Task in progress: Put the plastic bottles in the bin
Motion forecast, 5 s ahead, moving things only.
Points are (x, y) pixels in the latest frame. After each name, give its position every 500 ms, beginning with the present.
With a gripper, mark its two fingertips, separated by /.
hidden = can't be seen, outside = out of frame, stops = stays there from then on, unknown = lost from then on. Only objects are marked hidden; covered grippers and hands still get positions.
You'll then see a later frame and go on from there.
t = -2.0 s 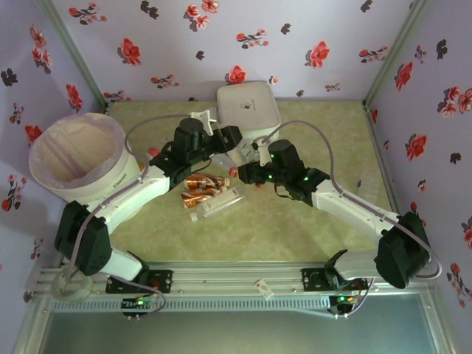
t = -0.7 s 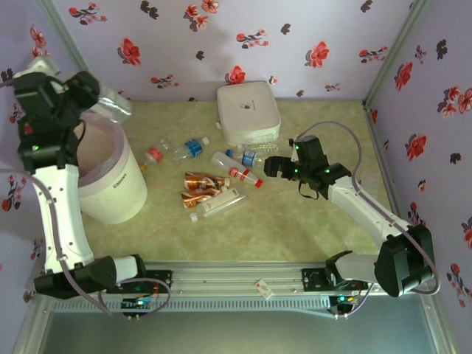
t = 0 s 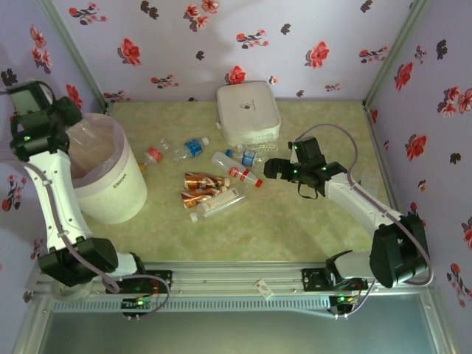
clear plastic bottle: (78, 130) (94, 155) hidden hidden hidden hidden hidden hidden hidden hidden hidden
robot's left gripper: (54, 115)/(66, 107) (84, 151)/(95, 144) (95, 160)/(106, 154) (105, 171)/(115, 165) (105, 174)/(118, 165) (87, 161)/(112, 146) (64, 132)/(97, 118) (103, 106)/(142, 108) (176, 115)/(204, 132) (210, 171)/(230, 186) (221, 185)/(238, 199)
robot's right gripper: (269, 169)/(292, 173) (269, 170)/(291, 174) (273, 171)/(295, 176) (277, 169)/(298, 175) (280, 170)/(300, 176) (279, 168)/(299, 175) (279, 167)/(299, 175) (283, 165)/(303, 174) (294, 161)/(315, 171) (302, 160)/(322, 172) (298, 163)/(317, 174)

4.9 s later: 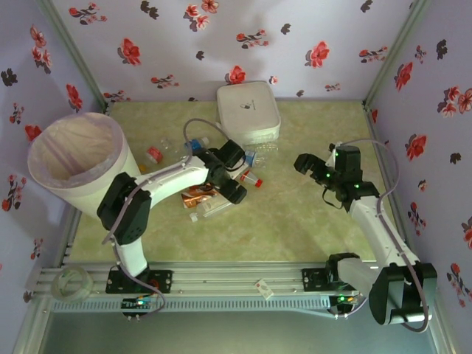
clear bottle with white label and cap: (219, 203) (220, 205) (223, 205) (228, 194) (213, 157) (138, 117) (82, 118) (80, 142) (93, 162) hidden hidden
robot's left gripper: (220, 183)/(238, 197) (221, 191)/(237, 204) (226, 199)/(238, 209) (233, 190)/(243, 198) (222, 151)/(234, 158) (131, 94)/(147, 91) (44, 95)/(60, 85) (76, 147)/(90, 140) (91, 168)/(105, 161) (97, 173)/(110, 167) (98, 173)/(113, 166)

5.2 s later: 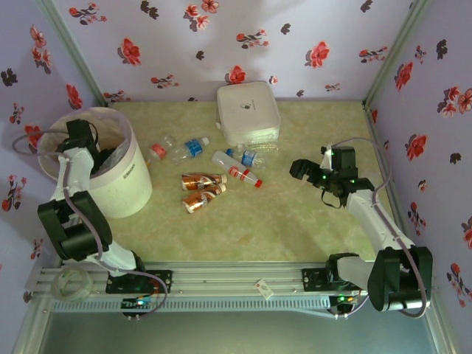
brown coffee bottle: (204, 198) (204, 198) (204, 198) (204, 198) (204, 198) (204, 199) (204, 199) (205, 198) (209, 190) (213, 181) (207, 156)
robot's left gripper: (93, 173)/(115, 163) (66, 144)/(97, 131) (66, 111)/(105, 104) (124, 99)/(159, 102) (176, 120)/(204, 130) (194, 173)/(216, 185) (202, 187)/(219, 197) (204, 194)/(219, 204) (208, 196)/(217, 202) (215, 175)/(223, 180) (215, 146)/(224, 152)

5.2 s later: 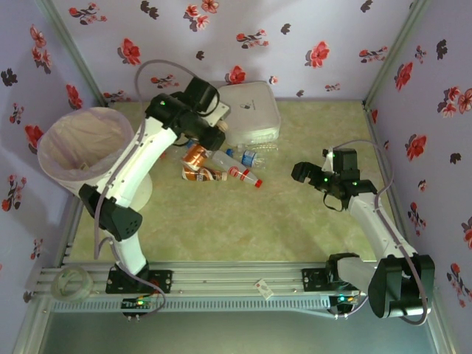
brown coffee bottle: (204, 146) (160, 132) (114, 124) (93, 135) hidden hidden hidden hidden hidden hidden hidden
robot's left gripper: (208, 137)/(218, 142) (161, 121)/(173, 124) (107, 112)/(120, 112) (81, 128)/(94, 124) (92, 151)/(102, 147) (103, 170)/(112, 165) (107, 172)/(117, 168) (102, 174)/(123, 163) (78, 148)/(105, 136) (62, 109)/(99, 102) (125, 97)/(157, 102)

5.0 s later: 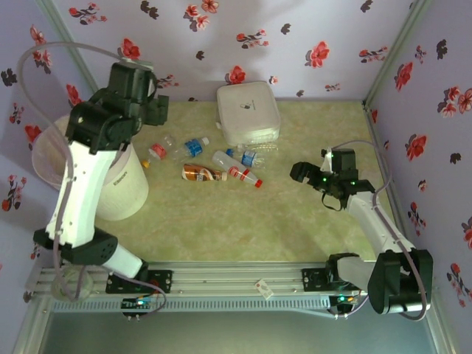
blue-label bottle with white cap: (190, 150) (190, 150) (190, 150) (190, 150) (190, 150) (192, 152) (192, 151) (190, 131) (184, 114) (160, 117) (125, 127)
robot's left gripper: (124, 97)/(157, 102) (170, 103)/(195, 112) (176, 126)/(197, 134) (180, 143)/(199, 149) (180, 150)/(198, 156) (183, 156)/(199, 161) (185, 156)/(198, 160) (185, 133)/(198, 137) (179, 117)/(193, 121) (160, 107)/(176, 110) (98, 113)/(118, 113)

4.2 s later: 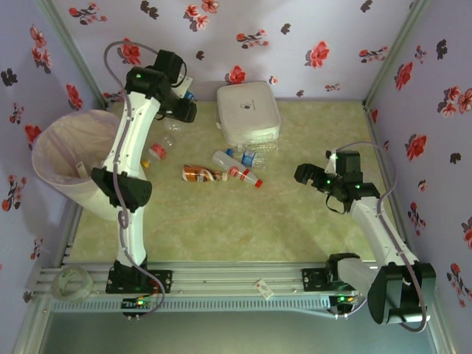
blue-label bottle with white cap: (181, 111) (146, 121) (112, 130) (86, 140) (93, 151) (97, 156) (97, 156) (100, 150) stops
robot's left gripper: (174, 113)/(189, 117) (136, 108)/(154, 110) (75, 122)/(96, 119) (70, 147)/(89, 143) (85, 159)/(102, 154) (92, 164)/(108, 159) (92, 163)/(108, 158) (77, 145)/(108, 136) (72, 112)/(110, 107) (158, 91)/(187, 103) (164, 115)/(188, 126)

